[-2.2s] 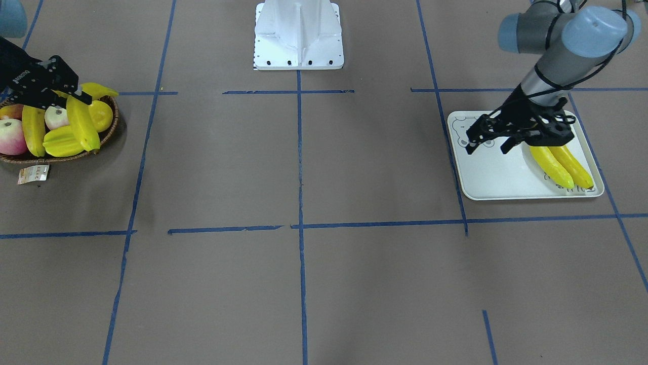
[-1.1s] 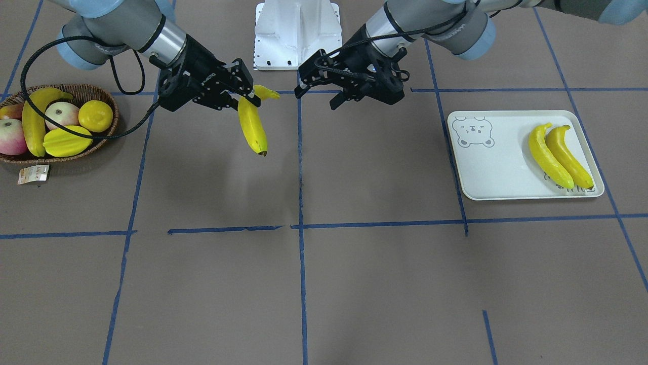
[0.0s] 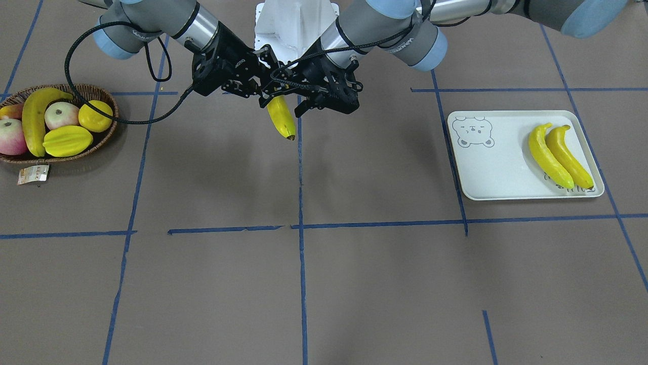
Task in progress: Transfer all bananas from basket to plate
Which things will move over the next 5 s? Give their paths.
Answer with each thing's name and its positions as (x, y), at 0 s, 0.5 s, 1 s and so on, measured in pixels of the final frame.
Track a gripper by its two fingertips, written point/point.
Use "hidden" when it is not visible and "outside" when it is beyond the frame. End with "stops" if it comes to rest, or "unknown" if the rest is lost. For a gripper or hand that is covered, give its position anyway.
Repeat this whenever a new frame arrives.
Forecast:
yellow banana: (280, 113) (283, 110) (285, 109) (322, 120) (358, 132) (399, 141) (453, 142) (507, 143) (512, 150) (516, 157) (517, 159)
robot's left gripper: (294, 114)/(261, 105) (292, 118)/(262, 110) (281, 116)/(270, 114) (283, 118)/(272, 115) (321, 138)/(310, 138) (413, 158)/(403, 160) (485, 156)/(474, 159) (511, 158)/(500, 161) (518, 161)/(507, 165) (530, 157)/(498, 167) (515, 148)/(481, 158)
robot's right gripper: (287, 92)/(275, 100) (288, 89)/(276, 97) (289, 87)/(275, 97) (293, 76)/(265, 97) (289, 70)/(261, 92) (271, 68)/(243, 89) (268, 71)/(240, 91) (266, 70)/(238, 91) (264, 70)/(236, 91) (225, 85)/(197, 102) (152, 93)/(121, 105)

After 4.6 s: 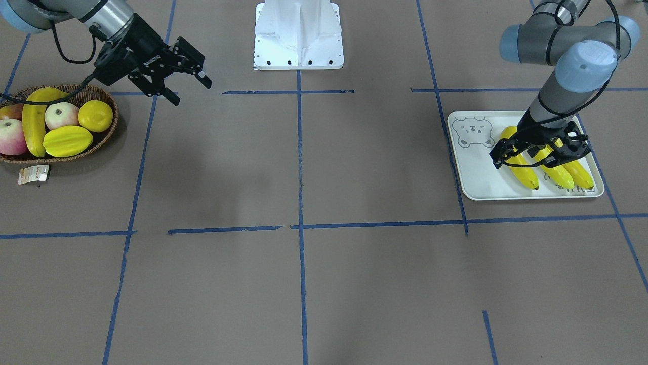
long yellow banana: (34, 119) (34, 119) (34, 119) (34, 119) (34, 119) (34, 119) (34, 118) (32, 116) (29, 114) (35, 116) (59, 128)
robot's left gripper: (528, 155)/(496, 165) (509, 146)/(475, 156) (490, 141)/(456, 152) (480, 141)/(446, 151) (479, 141)/(445, 151) (478, 141)/(444, 150) (478, 141)/(443, 150) (478, 141)/(444, 150) (480, 141)/(446, 151) (479, 141)/(445, 151) (474, 140)/(440, 149)
robot's right gripper: (208, 88)/(179, 104) (132, 94)/(99, 104) (68, 99)/(36, 102) (53, 105)/(25, 107) (48, 100)/(21, 101) (52, 99)/(24, 100) (54, 101)/(26, 101) (54, 104)/(34, 104) (53, 102)/(42, 103) (46, 94)/(35, 96) (70, 103)/(59, 108)

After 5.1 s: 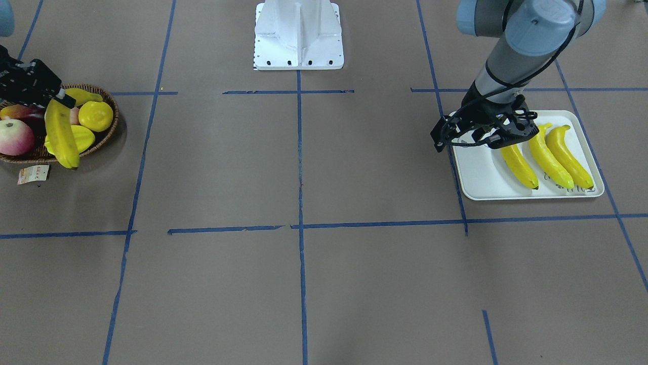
long yellow banana: (62, 129) (164, 142) (255, 140) (289, 134) (304, 128) (308, 127) (311, 127) (311, 127) (311, 127) (327, 133) (395, 149)
robot's left gripper: (473, 140)/(438, 149) (450, 141)/(414, 146) (411, 154)/(376, 153) (370, 155)/(339, 151) (344, 141)/(314, 136) (329, 133)/(298, 127) (323, 133)/(294, 128) (313, 135)/(300, 133) (312, 135)/(301, 134) (324, 141)/(313, 140) (391, 160)/(381, 162)
robot's right gripper: (77, 106)/(66, 111) (174, 119)/(161, 127) (267, 120)/(252, 127) (300, 109)/(286, 116) (307, 106)/(293, 113) (310, 104)/(295, 112) (311, 103)/(296, 111) (312, 102)/(297, 110) (322, 90)/(288, 108) (318, 84)/(284, 103) (295, 91)/(260, 109)

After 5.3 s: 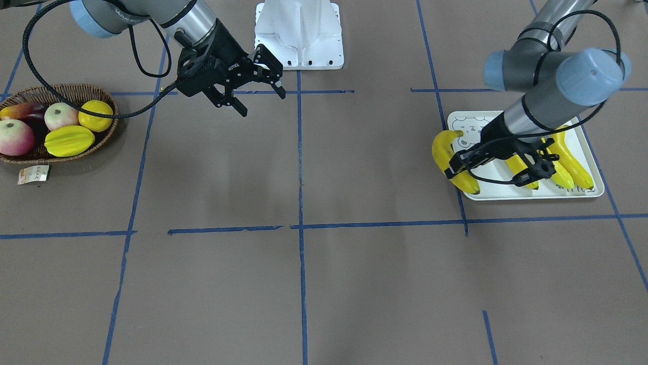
long yellow banana: (452, 162) (494, 158) stops
robot's left gripper: (452, 172)/(442, 175) (502, 168)/(493, 171) (502, 164)/(492, 168) (503, 152)/(477, 160) (527, 148)/(498, 150) (640, 157)/(599, 155) outside outside outside stops
robot's right gripper: (284, 97)/(249, 114) (277, 103)/(242, 119) (275, 105)/(240, 120) (260, 112)/(225, 126) (207, 138)/(167, 146) (106, 165)/(56, 173) outside outside outside outside outside

